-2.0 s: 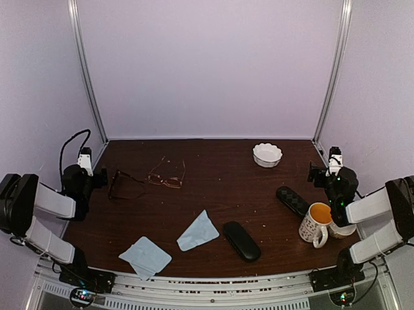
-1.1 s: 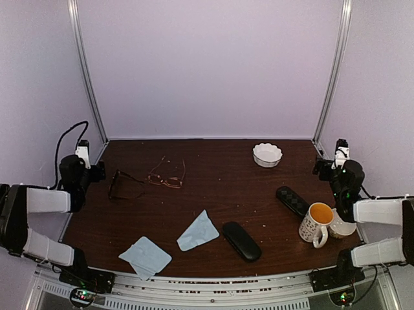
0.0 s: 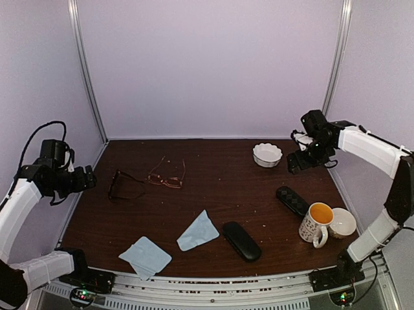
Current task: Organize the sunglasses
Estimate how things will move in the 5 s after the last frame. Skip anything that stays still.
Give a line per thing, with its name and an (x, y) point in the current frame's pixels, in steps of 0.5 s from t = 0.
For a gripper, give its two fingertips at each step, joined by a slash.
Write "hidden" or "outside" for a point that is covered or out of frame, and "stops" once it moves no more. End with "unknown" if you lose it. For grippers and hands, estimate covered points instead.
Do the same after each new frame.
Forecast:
robot's left gripper: (74, 187)/(96, 179) (76, 191)/(98, 184) (78, 192)/(100, 185) (79, 192)/(100, 185) (78, 192)/(100, 185) (79, 194)/(102, 190) (80, 196)/(103, 192) (79, 195)/(102, 190) (77, 194)/(100, 189) (86, 184)/(107, 177) (128, 190)/(145, 183)
robot's right gripper: (289, 170)/(311, 162) (285, 202)/(303, 189) (286, 199)/(296, 192) (264, 184)/(273, 177) (248, 166)/(258, 160) (242, 150)/(252, 144) (227, 176)/(237, 165) (233, 190)/(243, 177) (237, 191)/(249, 175) (235, 192)/(244, 175) (223, 199)/(232, 179)

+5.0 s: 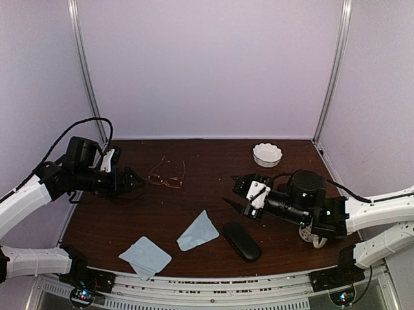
smooth black glasses case: (241, 241) (241, 241) (241, 241) (238, 233) (230, 194) (216, 176) (202, 172) (188, 170) (180, 169) (177, 169) (174, 169)
robot's left gripper: (129, 190)/(145, 183) (130, 190)/(147, 184) (131, 191)/(148, 186) (130, 192)/(147, 187) (135, 185)/(152, 180) (152, 184)/(164, 171) (166, 178)/(172, 155) (170, 183)/(174, 156) (170, 180)/(173, 158) (170, 178)/(173, 161) (166, 178)/(171, 164)
robot's right gripper: (223, 198)/(232, 178) (233, 223)/(247, 204) (235, 250)/(251, 233) (237, 249)/(247, 237) (232, 198)/(242, 178) (220, 187)/(226, 167) (208, 180)/(212, 161) (194, 177)/(197, 158) (186, 175)/(187, 156) (185, 177)/(189, 152) (195, 186)/(209, 154)

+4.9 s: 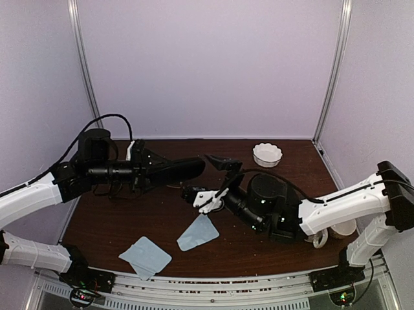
smooth black glasses case: (175, 170) (168, 161) (174, 155) (186, 149) (197, 143) (203, 139) (205, 138) (205, 136) (205, 137) (206, 143) (214, 163)
robot's left gripper: (167, 179)/(172, 164) (159, 166)/(167, 157) (163, 156)/(172, 151) (178, 154)/(186, 150) (184, 148)/(190, 142) (192, 147)/(196, 139) (193, 146)/(198, 138) (193, 145)/(198, 137) (194, 144)/(198, 137) (193, 153)/(201, 145) (185, 163)/(197, 163)
robot's right gripper: (194, 187)/(207, 155) (214, 178)/(243, 155) (232, 161)/(255, 162) (222, 146)/(236, 156) (214, 139)/(221, 153) (210, 129)/(213, 145) (207, 131)/(209, 143) (206, 129)/(208, 141) (206, 128)/(207, 139) (205, 135)/(208, 144) (210, 160)/(219, 161)

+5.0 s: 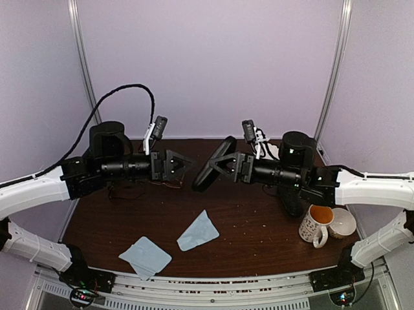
smooth black glasses case: (214, 164) (227, 186) (228, 201) (227, 208) (228, 210) (229, 209) (229, 209) (229, 207) (230, 210) stops
robot's left gripper: (184, 164)/(197, 164) (195, 186)/(208, 198) (208, 205)/(221, 218) (209, 203)/(222, 215) (209, 202)/(222, 214) (209, 202)/(222, 214) (208, 203)/(222, 215) (210, 203)/(223, 214) (213, 206)/(225, 217) (212, 207)/(223, 219) (213, 209)/(224, 220)
robot's right gripper: (211, 162)/(220, 163) (223, 187)/(233, 184) (222, 203)/(231, 199) (223, 208)/(232, 204) (223, 210)/(232, 206) (224, 209)/(233, 204) (224, 209)/(233, 205) (224, 208)/(233, 204) (226, 211)/(234, 206) (227, 213)/(234, 208) (228, 215)/(234, 209)

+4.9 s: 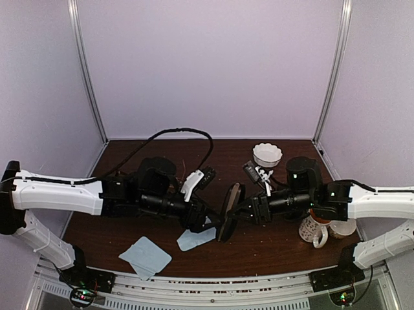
smooth black glasses case: (231, 212) (230, 212) (226, 212) (223, 212) (223, 211) (223, 209) (226, 222) (236, 235) stops
robot's left gripper: (212, 209)/(223, 220) (210, 209)/(222, 218) (207, 205)/(221, 214) (202, 204)/(217, 213) (201, 203)/(216, 212) (201, 202)/(211, 208) (205, 200)/(209, 202) (205, 201)/(210, 202) (197, 203)/(208, 208) (200, 208)/(211, 214) (224, 219)/(234, 225)
robot's right gripper: (228, 215)/(234, 209) (227, 214)/(234, 209) (226, 215)/(233, 210) (225, 219)/(231, 214) (226, 220)/(232, 214) (225, 216)/(232, 211) (222, 213)/(234, 208) (229, 206)/(246, 202) (240, 223)/(258, 212) (243, 228)/(260, 223) (259, 202)/(279, 199)

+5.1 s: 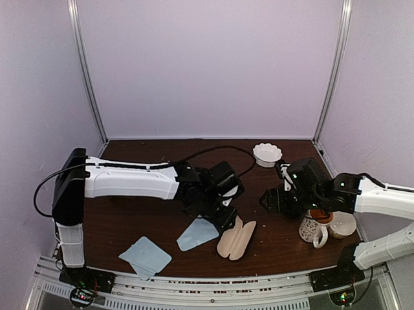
smooth black glasses case: (236, 238) (235, 238) (235, 231) (230, 214) (223, 212) (213, 208) (204, 207) (216, 210) (230, 214) (239, 214) (242, 216)
quilted black glasses case: (290, 200) (290, 200) (290, 200) (290, 200) (285, 200) (259, 202) (245, 203) (245, 203) (246, 203) stops
robot's left gripper: (223, 221)/(233, 227) (222, 230)/(226, 233) (225, 227)/(225, 228) (218, 212)/(218, 212) (209, 211)/(209, 211) (201, 207)/(201, 207) (191, 209)/(192, 209) (206, 219)/(206, 219) (222, 225)/(222, 225) (228, 224)/(232, 220) (231, 225)/(233, 223)
robot's right gripper: (260, 201)/(279, 198) (263, 200)/(282, 197) (274, 192)/(294, 190) (274, 188)/(296, 181) (275, 202)/(289, 195) (246, 204)/(256, 194) (233, 200)/(248, 183) (251, 203)/(272, 194) (258, 203)/(278, 197) (261, 204)/(281, 199) (259, 208)/(277, 202)

